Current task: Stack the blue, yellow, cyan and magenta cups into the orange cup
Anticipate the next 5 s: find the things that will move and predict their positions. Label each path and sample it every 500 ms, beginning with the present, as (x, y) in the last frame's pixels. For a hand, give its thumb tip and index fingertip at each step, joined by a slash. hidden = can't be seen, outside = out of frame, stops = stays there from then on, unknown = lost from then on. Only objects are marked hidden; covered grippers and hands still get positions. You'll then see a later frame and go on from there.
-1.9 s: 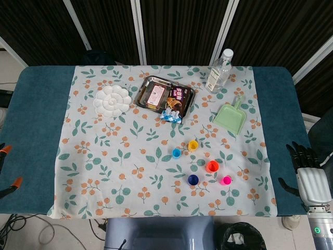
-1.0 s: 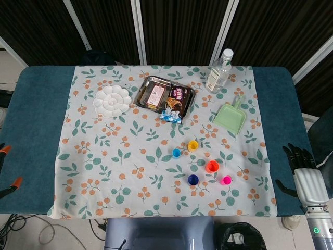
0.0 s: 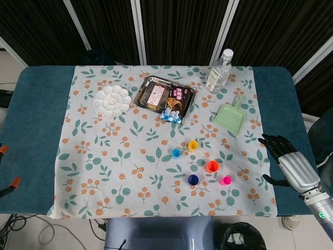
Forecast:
dark blue cup: (193, 180) (193, 180) (193, 180) (193, 180) (193, 180) (193, 180) (193, 180) (193, 180) (193, 180) (204, 167) (211, 164)
five-fingered robot hand: (263, 176)/(259, 139) (235, 181)/(217, 153) (212, 186)/(197, 164) (197, 189)/(183, 170) (195, 186)/(182, 168) (197, 187)/(185, 170) (198, 187)/(186, 170) (198, 187)/(188, 171) (198, 186)/(189, 172) (208, 173)/(200, 160) (215, 170)/(208, 157)

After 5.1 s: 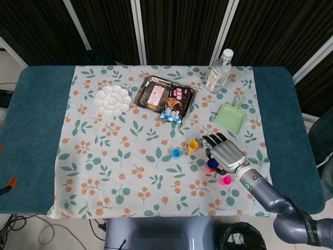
five-fingered robot hand: (216, 170)/(209, 157) (219, 170)/(212, 157) (219, 171)/(213, 158) (218, 171)/(210, 156) (217, 171)/(203, 146) (212, 155)/(200, 129) (195, 148)/(185, 126) (197, 155)/(188, 134) (197, 155)/(190, 138) (196, 155)/(190, 139) (196, 153)/(192, 141)

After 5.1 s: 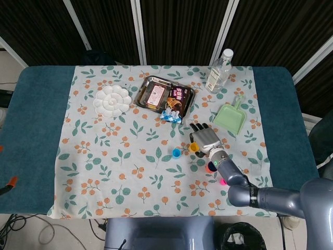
yellow cup: (194, 147) (194, 146) (206, 144) (222, 158) (218, 164) (215, 165) (216, 166) (215, 166) (213, 166) (213, 166) hidden
five-fingered robot hand: (196, 153)/(192, 141) (196, 151)/(193, 140) (208, 150)/(204, 137) (226, 164)/(220, 151) (222, 171)/(216, 158) (219, 171)/(213, 159) (219, 172)/(213, 159) (217, 171)/(208, 151) (208, 166)/(195, 141) (191, 162)/(180, 142) (182, 161)/(172, 144)

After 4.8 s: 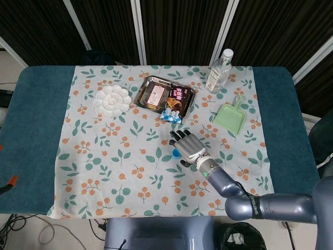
cyan cup: (176, 153) (176, 153) (176, 154) (177, 155) (177, 155) (180, 153) (206, 153) (217, 167) stops
five-fingered robot hand: (181, 161)/(170, 143) (183, 160)/(174, 145) (182, 161)/(175, 147) (181, 160)/(175, 149) (181, 160)/(175, 149) (183, 157)/(178, 147) (209, 158)/(204, 146) (221, 172)/(216, 160) stops

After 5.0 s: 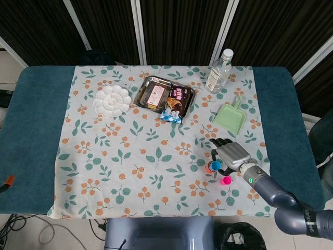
magenta cup: (226, 180) (226, 180) (226, 180) (226, 180) (226, 180) (226, 180) (226, 180) (226, 180) (226, 180) (226, 179) (228, 170)
five-fingered robot hand: (219, 170)/(214, 159) (219, 171)/(214, 160) (220, 169)/(208, 143) (234, 185)/(223, 163) (238, 191)/(227, 170) (233, 190)/(225, 172) (229, 188)/(222, 174) (227, 187)/(221, 175) (227, 186)/(222, 175) (227, 184)/(223, 174) (229, 176)/(225, 165)

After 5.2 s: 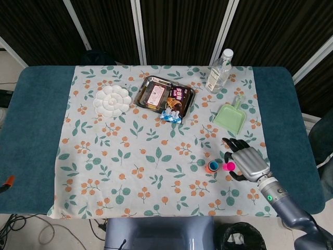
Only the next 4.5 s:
magenta cup: (229, 167) (216, 165) (215, 164) (216, 164) (216, 164) stops
five-fingered robot hand: (230, 172)/(226, 161) (217, 170)/(213, 160) (217, 169)/(212, 159) (218, 170)/(214, 159) (218, 170)/(214, 160) (217, 171)/(210, 154) (221, 167)/(210, 139) (239, 165)/(234, 135) (263, 178)/(264, 147) (267, 184)/(269, 155)

